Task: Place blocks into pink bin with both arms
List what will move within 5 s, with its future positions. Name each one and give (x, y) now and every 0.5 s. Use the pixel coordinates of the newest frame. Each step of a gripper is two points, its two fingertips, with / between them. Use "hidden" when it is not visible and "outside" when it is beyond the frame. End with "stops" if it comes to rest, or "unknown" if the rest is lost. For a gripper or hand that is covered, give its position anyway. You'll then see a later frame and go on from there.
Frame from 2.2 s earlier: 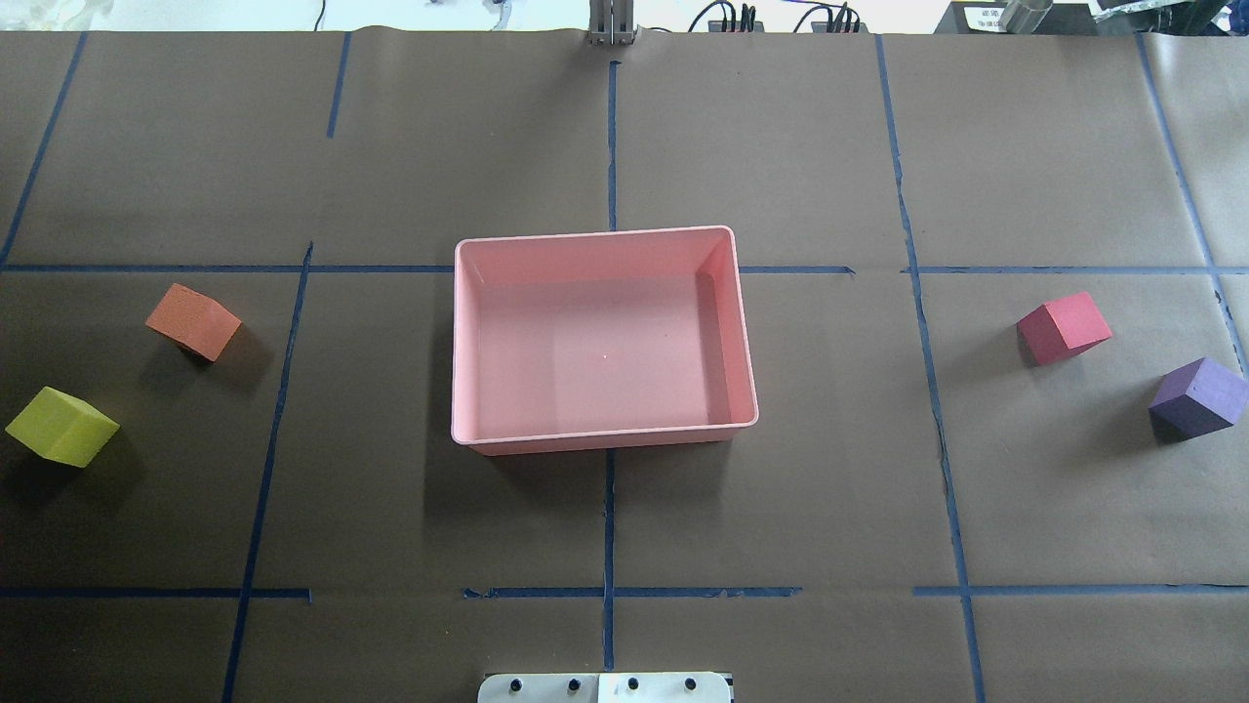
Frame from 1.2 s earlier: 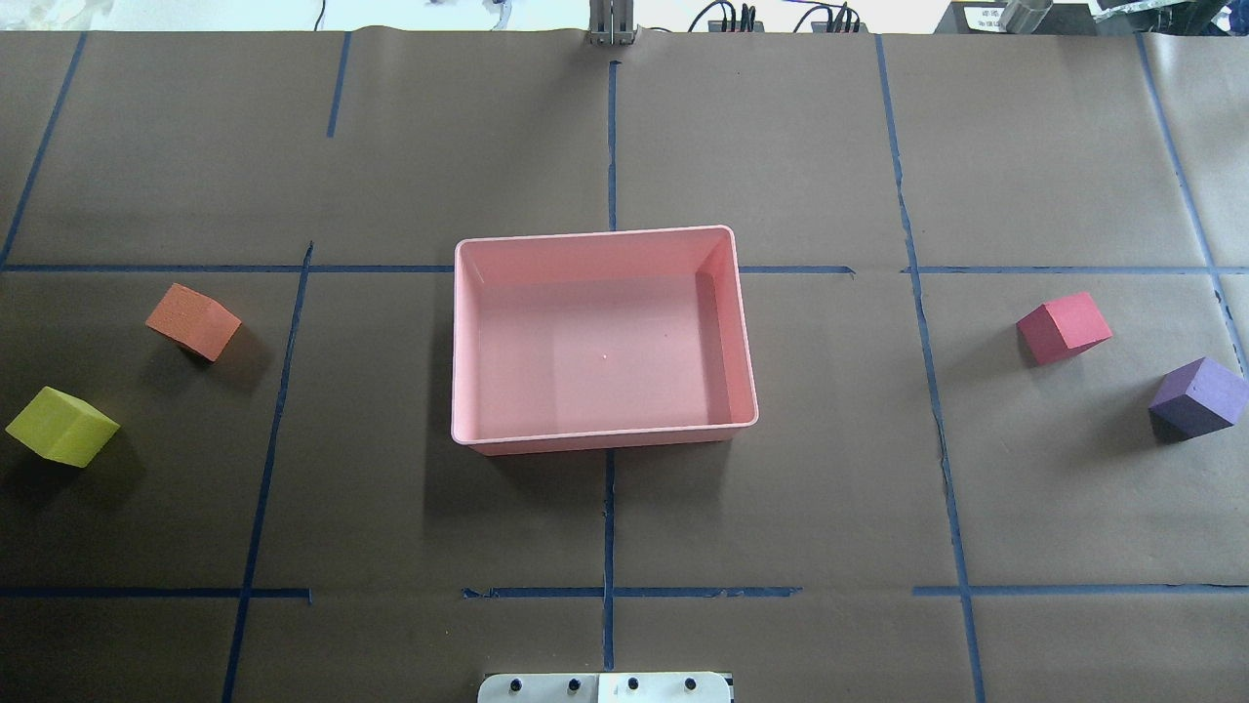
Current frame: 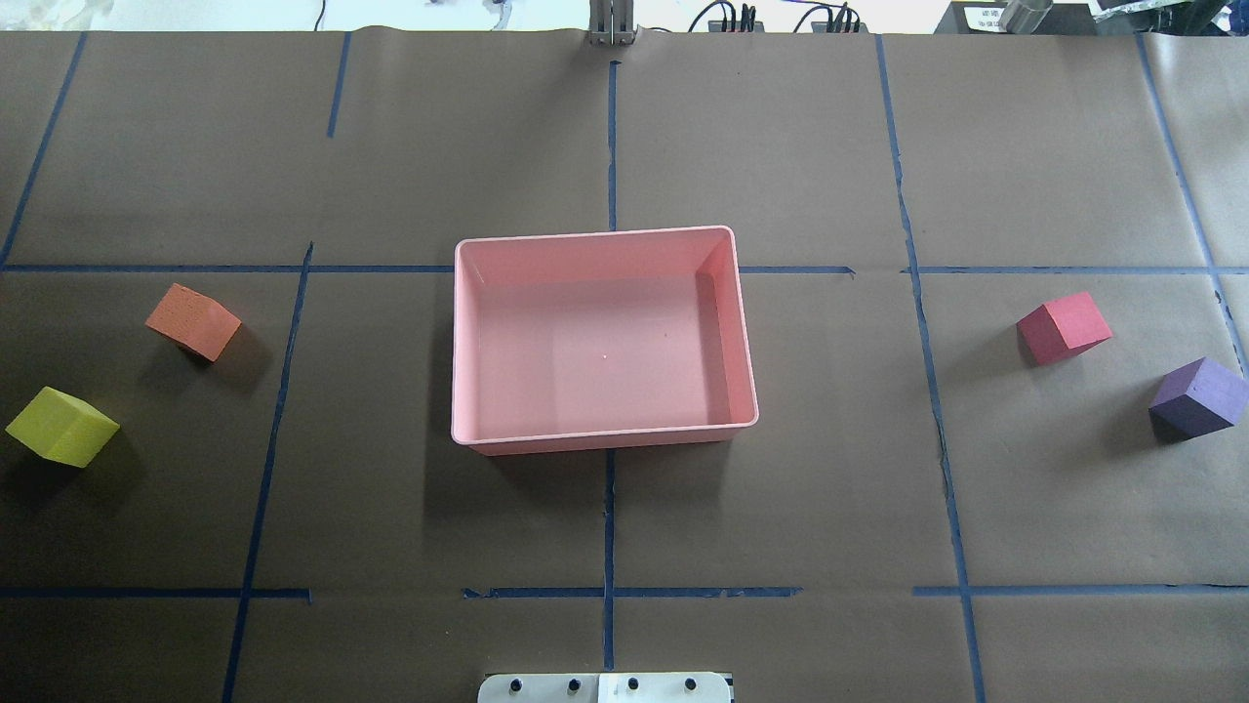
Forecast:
purple block: (1198, 396) (1198, 396) (1198, 396) (1197, 398) (1194, 401) (1181, 393) (1106, 384) (917, 384) (728, 383) (663, 382) (659, 380)
robot's right gripper: outside (1234, 418)/outside (1205, 402)/(1240, 353) (1197, 405)/(1231, 356) (1193, 423)/(1222, 377) (1179, 418)/(1198, 386) (1148, 398)/(1175, 372) (947, 378)/(987, 369) (685, 370)/(732, 378) (617, 372)/(665, 383) (604, 369)/(681, 386)

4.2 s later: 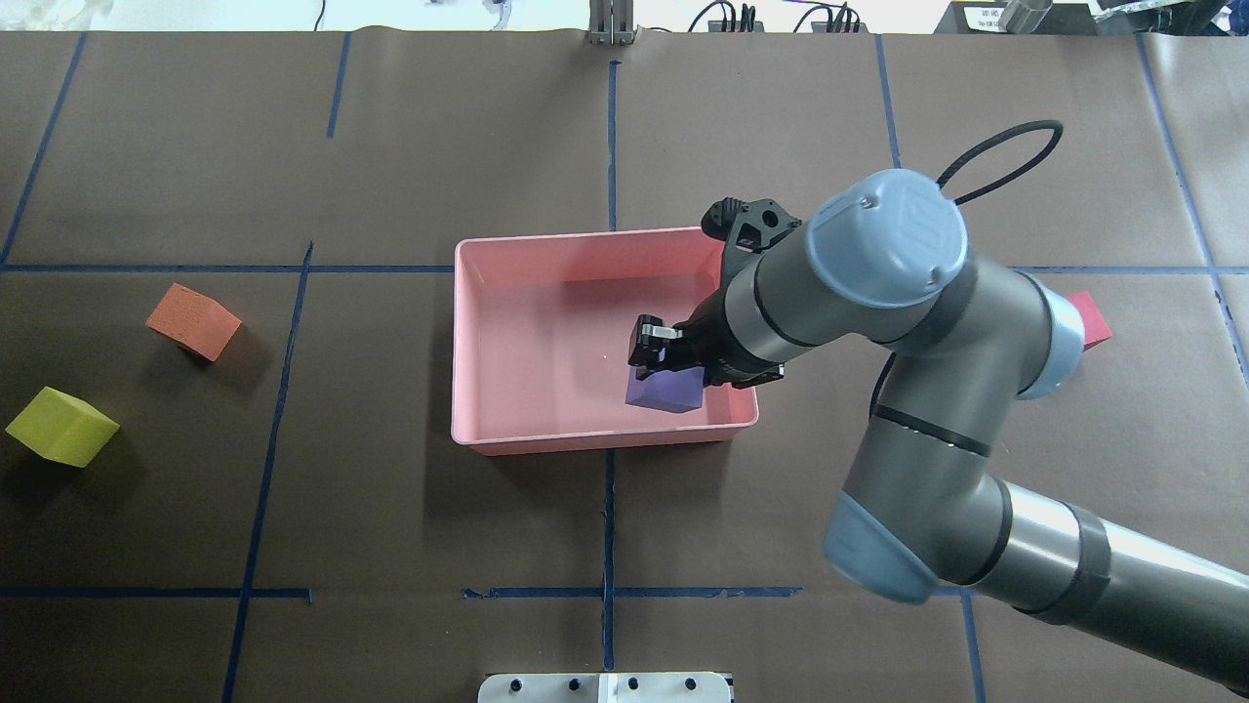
yellow block: (62, 426) (62, 426) (62, 426) (62, 426) (62, 426) (62, 426) (67, 427) (153, 369) (306, 294) (433, 300) (508, 340)
robot's left gripper: outside outside outside outside/(4, 409) outside/(43, 446) (13, 423)/(59, 460) (49, 424)/(87, 455) (132, 384)/(163, 405) (299, 288)/(339, 296) (443, 308)/(487, 309) (478, 327)/(543, 330)
robot's right gripper: (646, 369)/(694, 379) (609, 375)/(667, 387) (620, 359)/(698, 378) (712, 321)/(789, 348) (735, 318)/(812, 346) (737, 319)/(814, 346) (741, 321)/(818, 348) (772, 318)/(848, 343) (854, 302)/(929, 316) (949, 291)/(1021, 292) (1028, 309)/(1096, 296)

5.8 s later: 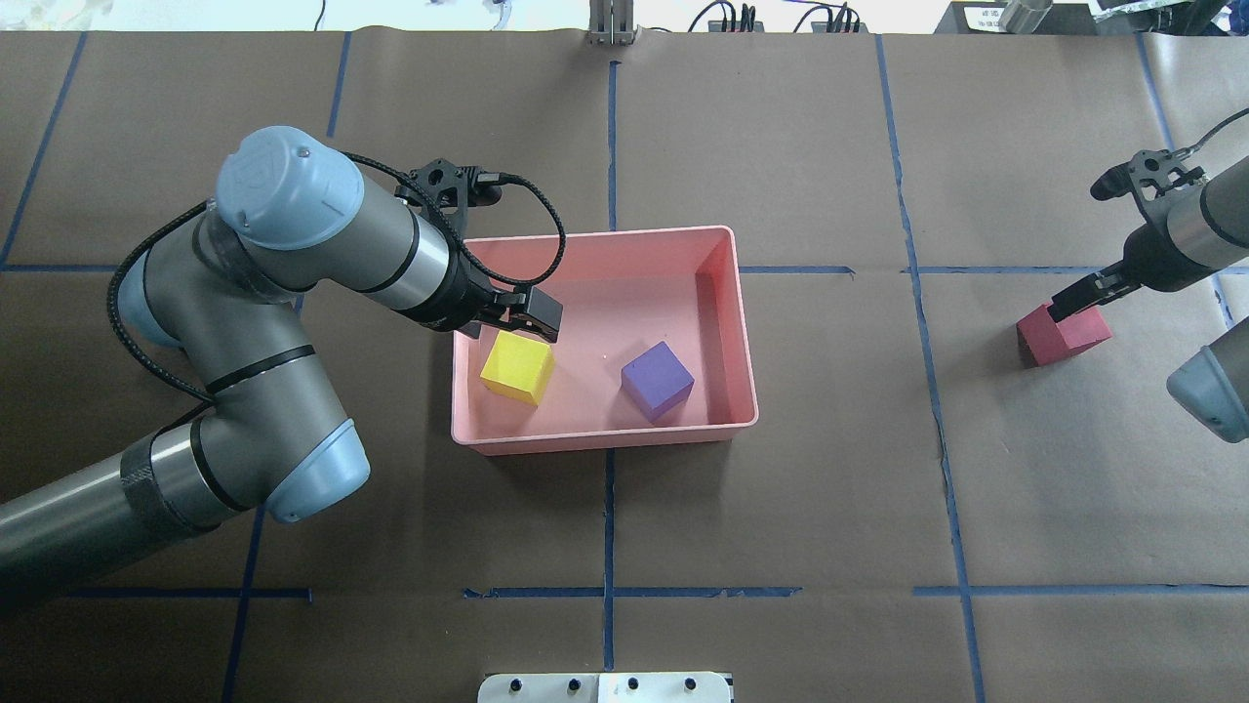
red block: (1064, 328) (1064, 328) (1058, 332) (1048, 329) (981, 315) (806, 323) (708, 331) (682, 314) (693, 292) stops
robot's left gripper: (482, 330)/(553, 333) (482, 330)/(553, 332) (481, 330)/(553, 332) (483, 331)/(554, 332) (478, 320)/(551, 321) (384, 286)/(456, 291) (301, 270)/(370, 285) (222, 277)/(286, 308) (163, 270)/(218, 314) (131, 270)/(189, 307) (138, 285)/(203, 308)
robot's right gripper: (1052, 314)/(1111, 292) (1029, 312)/(1089, 296) (1014, 341)/(1073, 322) (1021, 351)/(1064, 335) (966, 322)/(1007, 307) (767, 331)/(815, 325) (654, 343)/(704, 341) (646, 319)/(699, 318) (669, 290)/(744, 292) (750, 300)/(826, 305) (764, 310)/(839, 315)

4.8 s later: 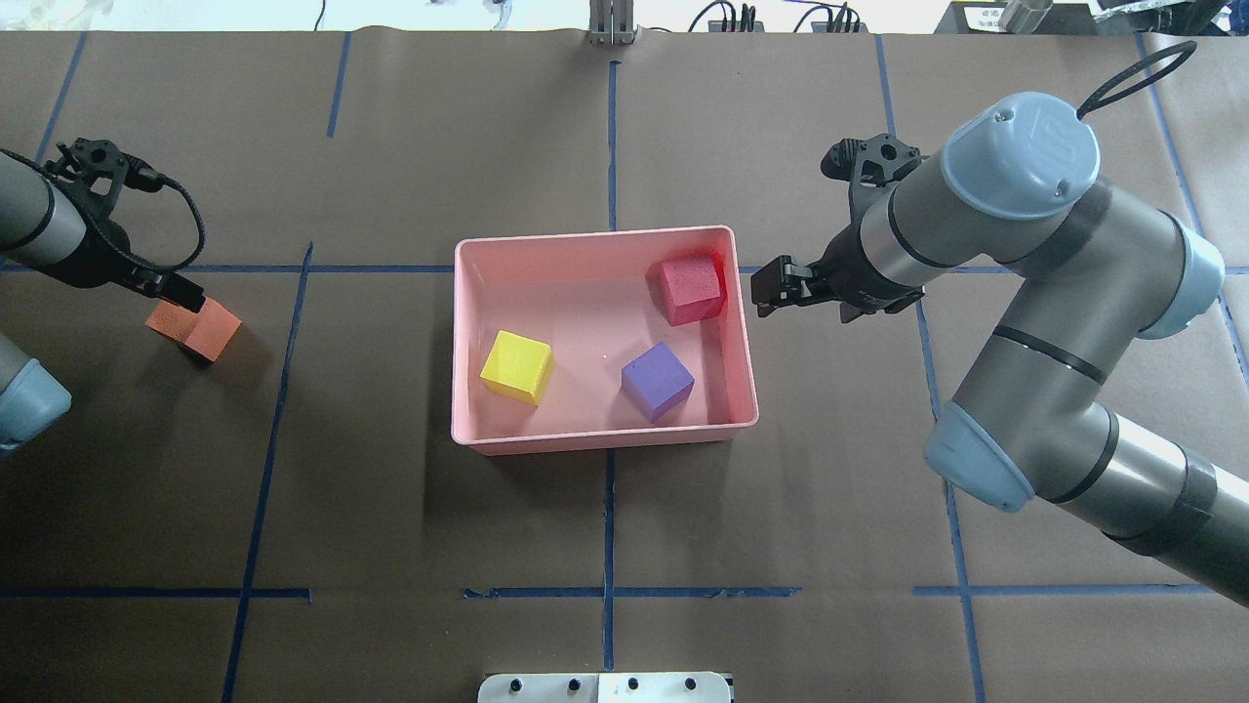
orange block: (193, 322) (193, 322) (193, 322) (232, 318) (394, 317) (556, 316) (552, 301) stops
robot's left gripper: (133, 279)/(198, 305) (160, 298)/(221, 322) (183, 309)/(235, 332) (234, 306)/(270, 319) (415, 273)/(455, 268) (538, 306)/(586, 298) (513, 313)/(584, 303) (344, 300)/(410, 302) (84, 289)/(141, 311) outside outside
robot's right gripper: (763, 308)/(839, 314) (765, 310)/(840, 316) (766, 311)/(841, 317) (776, 316)/(852, 321) (792, 322)/(868, 327) (798, 324)/(873, 329) (809, 324)/(885, 330) (905, 320)/(981, 320) (1085, 300)/(1159, 291) outside outside

